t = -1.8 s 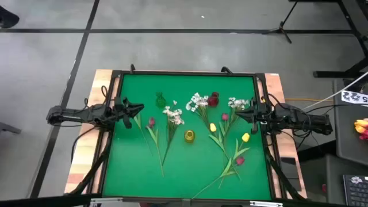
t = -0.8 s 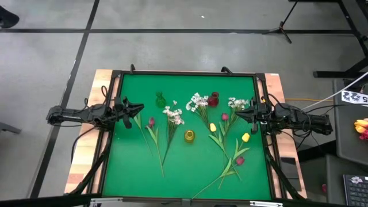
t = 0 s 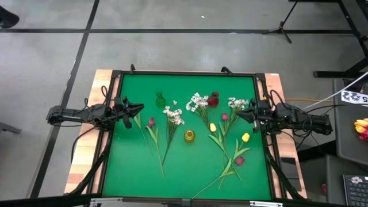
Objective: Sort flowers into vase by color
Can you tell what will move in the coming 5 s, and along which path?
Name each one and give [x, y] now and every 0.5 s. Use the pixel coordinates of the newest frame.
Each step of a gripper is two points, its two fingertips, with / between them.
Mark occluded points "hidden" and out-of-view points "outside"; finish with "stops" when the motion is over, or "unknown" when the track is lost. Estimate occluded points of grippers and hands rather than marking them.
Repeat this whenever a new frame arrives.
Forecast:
white flower bunch: [235, 113] [235, 113] [235, 113] [235, 113] [235, 113] [235, 113] [235, 112] [235, 112] [236, 110] [236, 108] [237, 103]
robot's left gripper: [144, 105]/[144, 107] [143, 102]/[143, 104] [143, 102]/[143, 104] [140, 96]/[141, 97] [142, 99]/[143, 100] stops
robot's right gripper: [235, 114]/[235, 113] [236, 112]/[236, 112] [233, 109]/[234, 109] [233, 115]/[238, 112] [230, 128]/[237, 129] [229, 121]/[237, 124] [231, 121]/[239, 124] [230, 117]/[238, 121] [231, 118]/[239, 121] [235, 118]/[237, 119] [235, 111]/[235, 111]

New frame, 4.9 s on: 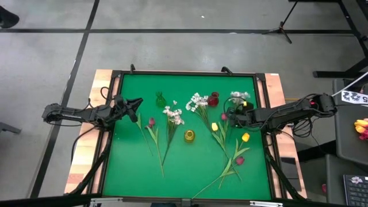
white flower bunch: [237, 106] [239, 89] [241, 71] [231, 68] [216, 59] [230, 65] [230, 67] [227, 68] [223, 69] [219, 71] [216, 73]
robot's right gripper: [235, 113]/[235, 113] [236, 101]/[236, 101] [238, 79]/[239, 79] [229, 79]/[229, 79] [214, 67]/[214, 67] [227, 74]/[227, 74] [225, 75]/[225, 74] [222, 76]/[222, 76] [219, 78]/[219, 77] [217, 79]/[217, 78] [215, 81]/[215, 80]

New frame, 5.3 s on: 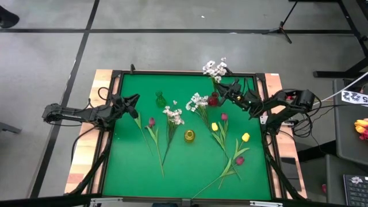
robot's right gripper: [215, 83]/[215, 82] [216, 83]/[216, 83] [215, 84]/[217, 82] [215, 83]/[219, 79] [216, 86]/[220, 82] [213, 104]/[214, 100] [207, 113]/[211, 109] [208, 120]/[214, 114] [204, 123]/[210, 118] [204, 124]/[209, 119] [206, 122]/[207, 121]

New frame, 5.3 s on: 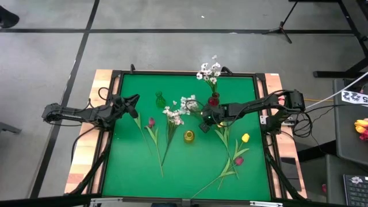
white flower bunch: [194, 111] [197, 93] [200, 75] [216, 74] [236, 76] [228, 72] [222, 72] [221, 72] [221, 72] [220, 77] [221, 79]
robot's right gripper: [203, 120]/[204, 119] [190, 106]/[191, 105] [200, 84]/[200, 84] [224, 87]/[224, 86] [226, 83]/[226, 83] [222, 79]/[222, 79] [218, 82]/[218, 81] [217, 83]/[217, 82] [217, 82]/[218, 81] [215, 84]/[217, 82] [214, 87]/[217, 83]

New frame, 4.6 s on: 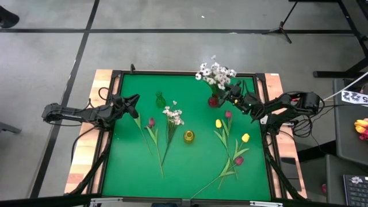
robot's left gripper: [138, 95]/[140, 96] [138, 95]/[140, 96] [138, 95]/[140, 96] [138, 95]/[140, 96] [142, 99]/[143, 101] [149, 108]/[149, 110] [159, 111]/[159, 112] [168, 129]/[168, 131] [172, 120]/[172, 122] [171, 125]/[170, 133] [166, 126]/[169, 132]
robot's right gripper: [215, 85]/[217, 82] [214, 86]/[217, 83] [216, 92]/[220, 87] [223, 98]/[226, 94] [219, 112]/[221, 106] [219, 113]/[221, 107] [219, 113]/[221, 108] [219, 116]/[220, 111] stops

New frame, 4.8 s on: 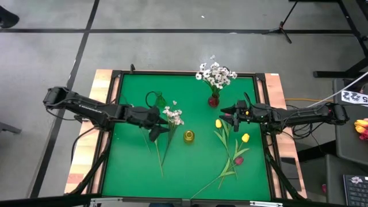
white flower bunch: [172, 125] [172, 125] [172, 125] [173, 125] [175, 124] [177, 122] [180, 116] [182, 94] [183, 83] [183, 79] [182, 75]
robot's left gripper: [168, 124]/[170, 130] [165, 129]/[170, 133] [165, 135]/[170, 139] [167, 139]/[173, 142] [168, 138]/[173, 142] [171, 138]/[172, 139] [174, 131]/[174, 131] [175, 114]/[176, 114] [182, 96]/[182, 96] [183, 93]/[183, 93] [184, 90]/[184, 90]
robot's right gripper: [219, 116]/[220, 111] [219, 117]/[221, 112] [219, 118]/[221, 113] [219, 118]/[220, 113] [219, 119]/[220, 113] [219, 119]/[220, 113] [219, 119]/[220, 113] [219, 116]/[220, 110] [218, 106]/[220, 100] [197, 103]/[200, 91] [192, 94]/[196, 81]

